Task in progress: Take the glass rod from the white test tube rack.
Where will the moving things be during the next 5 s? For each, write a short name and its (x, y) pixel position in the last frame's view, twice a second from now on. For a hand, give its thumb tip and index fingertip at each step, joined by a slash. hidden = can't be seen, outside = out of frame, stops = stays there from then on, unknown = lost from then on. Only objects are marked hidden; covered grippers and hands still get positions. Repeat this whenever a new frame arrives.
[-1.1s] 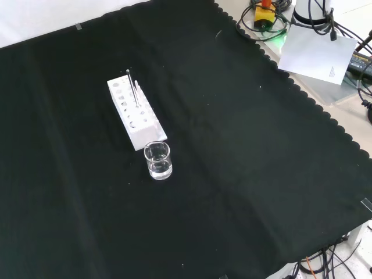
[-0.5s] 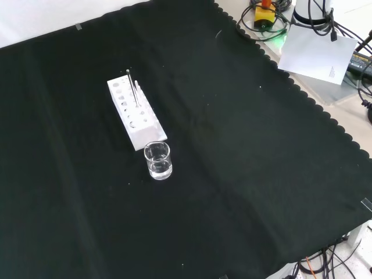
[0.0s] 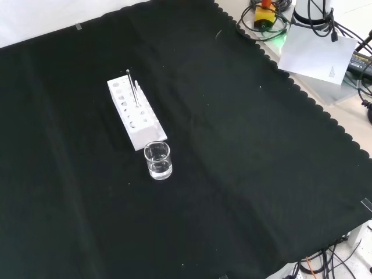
white five-fingered robot hand: outside outside (149, 17)/(103, 5) (141, 41)/(98, 31) (135, 65)/(95, 59) (138, 70)/(102, 67) (141, 74)/(109, 75) (140, 77)/(115, 80) (138, 78)/(120, 81) (135, 80)/(125, 83) (138, 80)/(130, 84)

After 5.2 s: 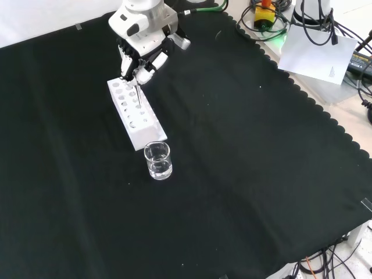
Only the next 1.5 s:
thin glass rod: (139, 101) (137, 87) (135, 78) (141, 60)
white five-fingered robot hand: (139, 81)/(131, 84) (137, 65)/(128, 68) (136, 54)/(127, 56) (145, 33)/(135, 35)

